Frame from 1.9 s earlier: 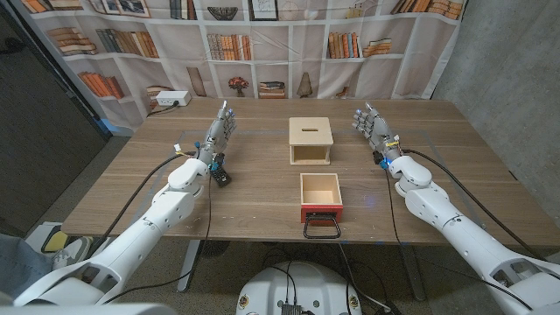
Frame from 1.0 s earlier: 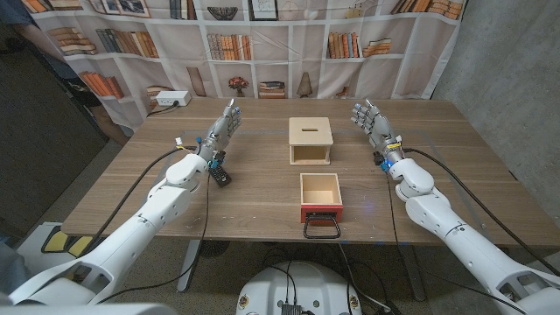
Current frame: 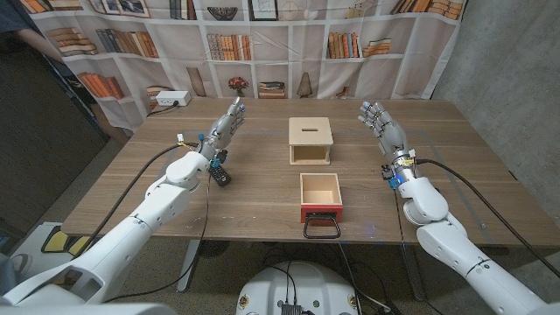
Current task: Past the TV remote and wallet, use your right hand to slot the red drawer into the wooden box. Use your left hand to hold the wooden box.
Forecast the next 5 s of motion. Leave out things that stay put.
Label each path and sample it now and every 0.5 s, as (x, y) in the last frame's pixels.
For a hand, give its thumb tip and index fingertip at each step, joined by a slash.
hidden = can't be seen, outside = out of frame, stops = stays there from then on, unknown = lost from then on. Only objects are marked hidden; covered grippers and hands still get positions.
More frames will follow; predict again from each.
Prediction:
left robot hand: (238, 98)/(242, 107) (237, 99)/(241, 107) (237, 99)/(240, 107) (240, 97)/(243, 105) (246, 94)/(247, 103) (249, 92)/(250, 101) (247, 93)/(249, 102) (247, 95)/(250, 102) (249, 95)/(253, 101) stops
right robot hand: (377, 103)/(366, 104) (375, 108)/(366, 107) (373, 115)/(366, 113) (373, 119)/(367, 116) (374, 122)/(369, 118) (370, 129)/(367, 122) (355, 147)/(358, 131) (343, 164)/(352, 139) (334, 178)/(348, 146) (324, 191)/(336, 154) (318, 201)/(325, 164)

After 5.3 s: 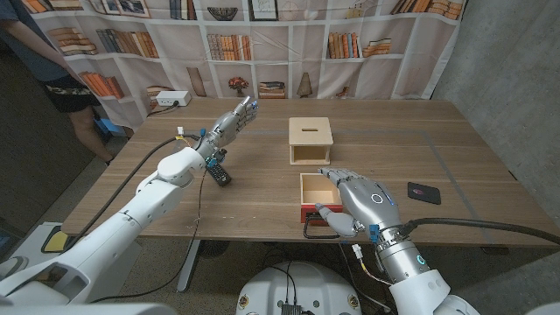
red drawer with black handle: (321, 199) (321, 199) (321, 199) (321, 199) (321, 199) (321, 199) (321, 199) (320, 197) (318, 196) (316, 192) (314, 186)
right robot hand: (317, 206)/(319, 171) (317, 210)/(317, 178) (313, 213)/(313, 183) (310, 214)/(308, 187) (309, 214)/(305, 189) (310, 215)/(305, 192) (312, 215)/(307, 196) (314, 214)/(309, 198) (315, 213)/(309, 200) (314, 210)/(308, 197) (312, 204)/(305, 191)

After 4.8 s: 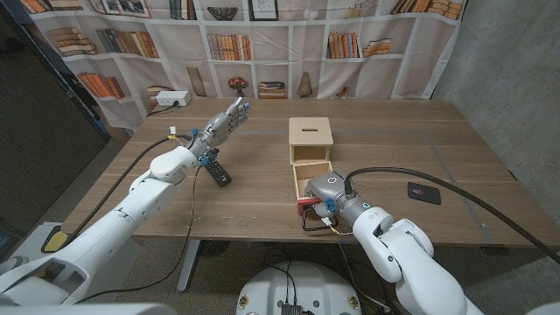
red drawer with black handle: (315, 189) (312, 182) (311, 182) (305, 181) (304, 179) (308, 176) (312, 173) (314, 172) (315, 171) stops
right robot hand: (313, 207)/(306, 194) (311, 199)/(304, 186) (307, 198)/(301, 184) (302, 194)/(297, 179) (301, 192)/(296, 178) (305, 188)/(299, 175) (308, 186)/(303, 171) (311, 184)/(305, 171) (312, 182)/(306, 169) stops

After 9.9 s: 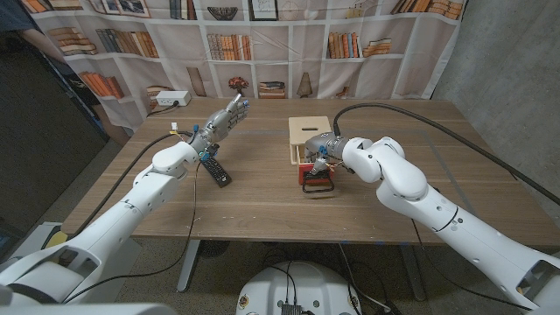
left robot hand: (240, 94)/(246, 102) (239, 96)/(246, 103) (238, 96)/(244, 104) (237, 96)/(243, 104) (238, 96)/(244, 104) (238, 95)/(244, 104) (239, 95)/(245, 103) (240, 94)/(247, 102) (247, 94)/(253, 102) (258, 93)/(261, 99) (265, 95)/(267, 98)
right robot hand: (312, 172)/(307, 159) (312, 171)/(306, 159) (312, 170)/(306, 157) (312, 169)/(306, 157) (311, 167)/(306, 154) (310, 164)/(305, 152) (309, 163)/(305, 151) (309, 161)/(304, 150) (309, 159)/(303, 149) (307, 157)/(302, 147) (305, 161)/(303, 153)

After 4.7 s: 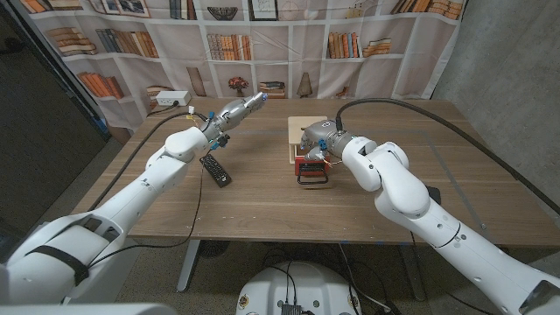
left robot hand: (262, 93)/(264, 97) (266, 96)/(269, 99) (271, 100)/(273, 101) (273, 103)/(275, 101) (272, 104)/(274, 102) (271, 104)/(273, 103) (272, 105)/(274, 103) (281, 108)/(280, 104) (291, 123)/(291, 110) (293, 127)/(294, 111) (293, 132)/(295, 115)
right robot hand: (305, 157)/(302, 147) (304, 164)/(303, 157) (303, 171)/(304, 165) (302, 176)/(304, 168) (302, 173)/(304, 167) (303, 171)/(304, 165) stops

